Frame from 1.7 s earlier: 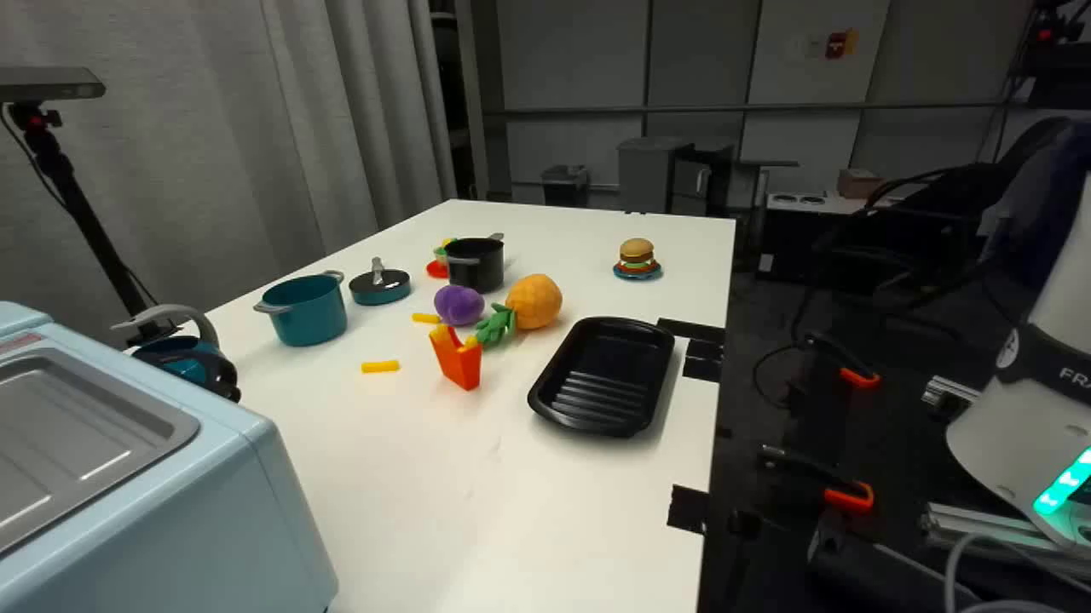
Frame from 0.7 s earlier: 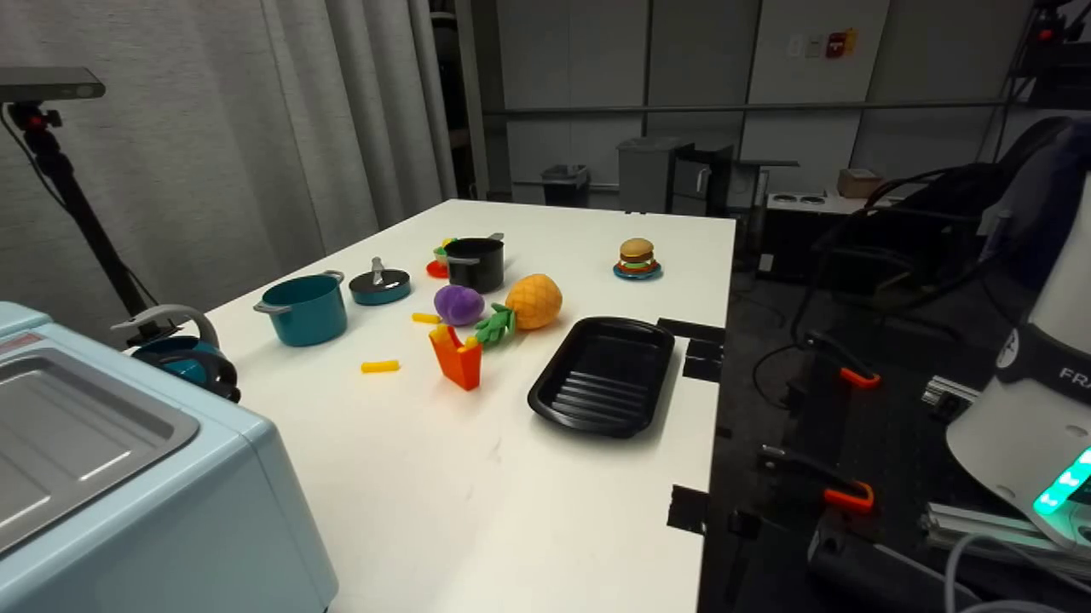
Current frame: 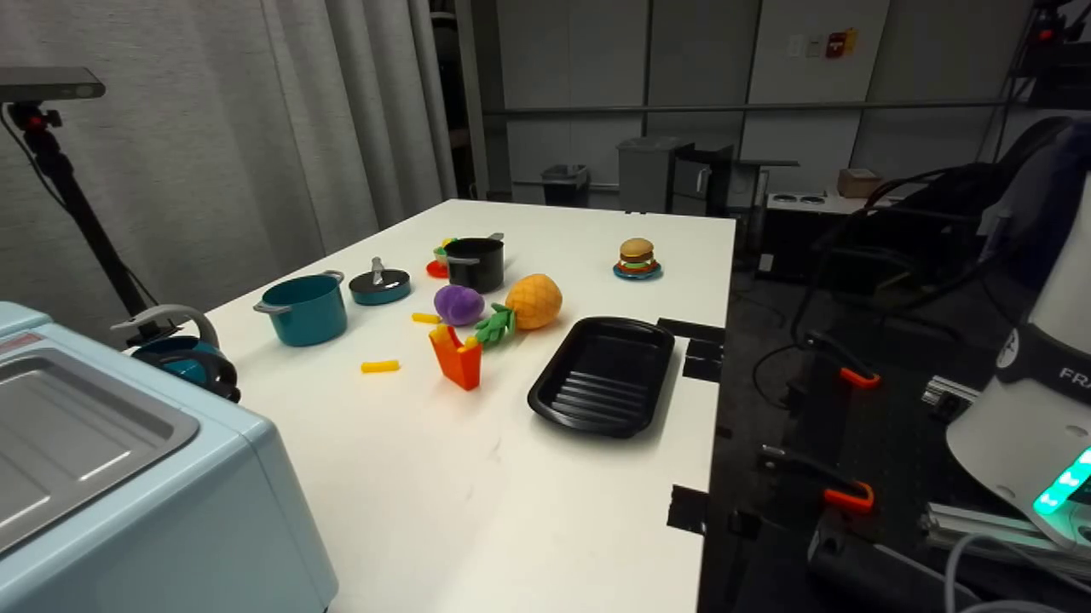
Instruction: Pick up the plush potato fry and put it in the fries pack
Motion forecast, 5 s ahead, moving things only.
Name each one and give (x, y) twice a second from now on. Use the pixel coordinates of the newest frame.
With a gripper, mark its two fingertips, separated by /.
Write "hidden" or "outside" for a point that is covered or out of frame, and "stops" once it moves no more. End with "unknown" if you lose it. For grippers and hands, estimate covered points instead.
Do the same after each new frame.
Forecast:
gripper: outside (671, 29)/(636, 28) (620, 79)/(581, 82) (589, 88)/(548, 92) (589, 89)/(548, 93) (564, 117)/(520, 124) (520, 146)/(475, 160) (475, 189)/(431, 209) (436, 229)/(395, 255) (424, 227)/(384, 255) (425, 230)/(385, 258)

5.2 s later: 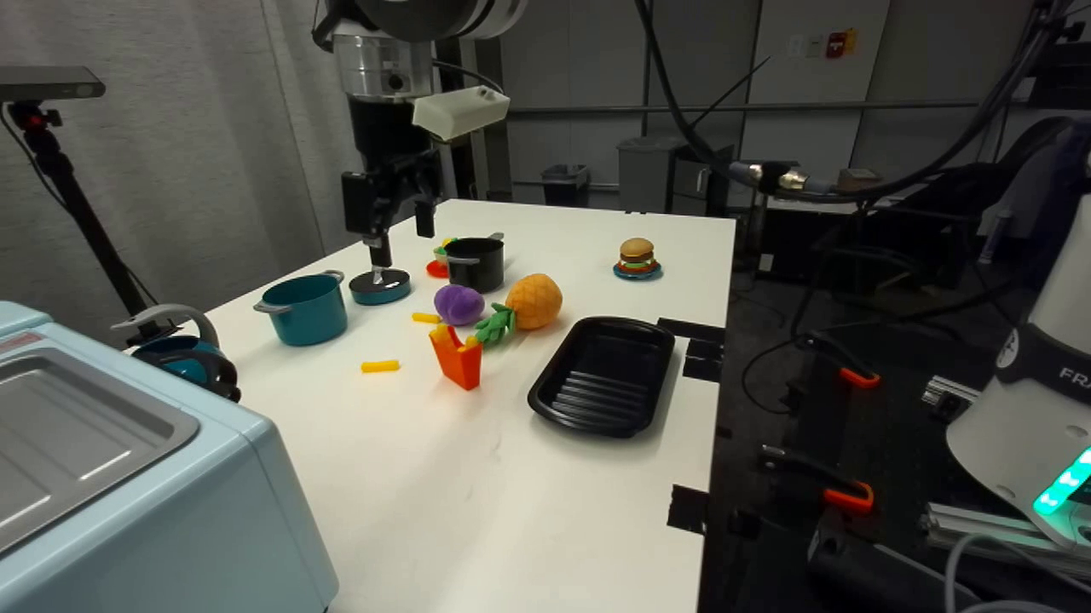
yellow plush fry: (380, 366) (380, 366) (380, 366) (380, 366) (380, 366) (380, 366) (378, 368) (374, 372) (369, 370) (360, 338) (352, 305)
gripper: (425, 235)/(385, 262) (418, 244)/(380, 271) (412, 286)/(378, 317) (403, 306)/(374, 342) (402, 308)/(375, 343) (399, 320)/(373, 356) (397, 338)/(373, 375) (386, 362)/(371, 388) (374, 371)/(370, 376) (363, 351)/(360, 356) (353, 305)/(349, 310)

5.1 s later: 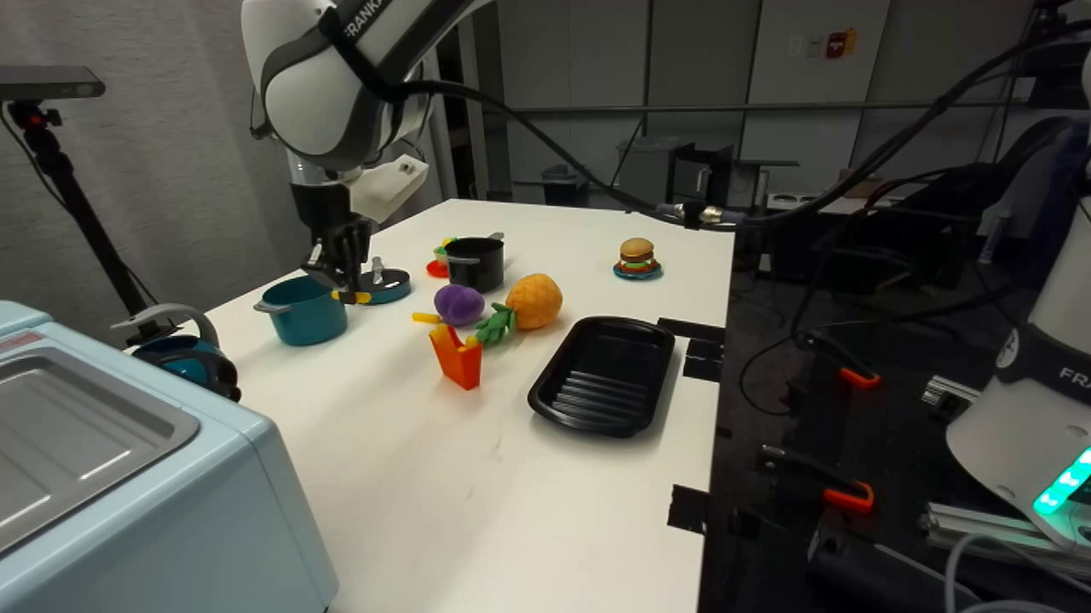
yellow plush fry: (349, 296) (373, 293) (396, 290) (414, 299) (431, 310) (436, 318) stops
gripper: (355, 296)/(351, 301) (370, 279)/(366, 283) (398, 286)/(394, 291) (424, 296)/(420, 301) (434, 308)/(431, 313) (436, 316)/(433, 321) stops

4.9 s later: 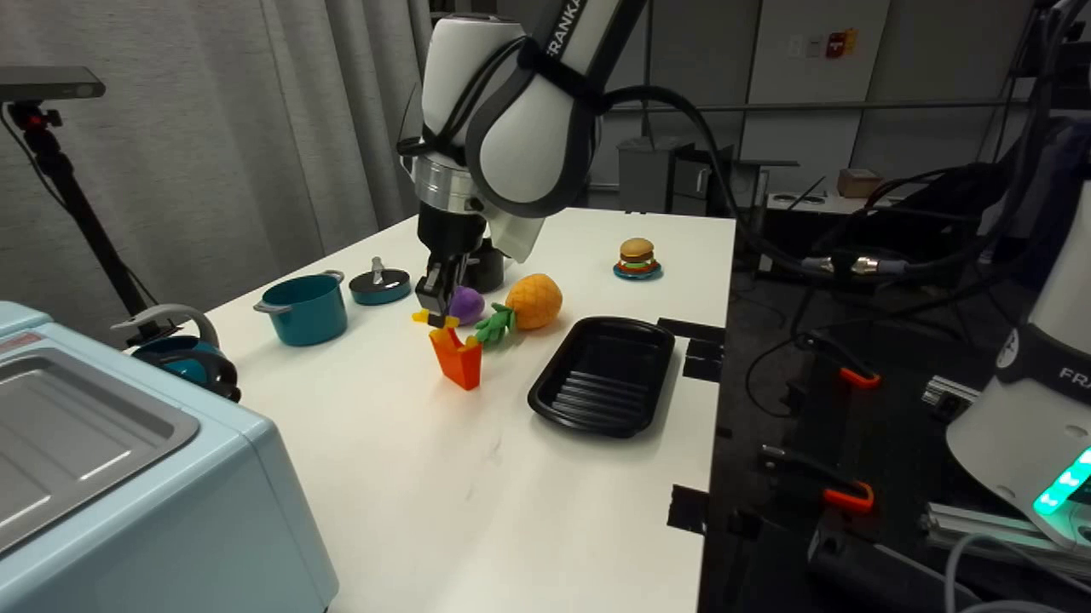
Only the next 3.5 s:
gripper: (438, 318)/(435, 323) (441, 317)/(438, 322) (440, 315)/(437, 320) (438, 321)/(435, 327) (442, 322)/(437, 333) (450, 306)/(433, 339) (446, 290)/(425, 328) (436, 271)/(412, 308)

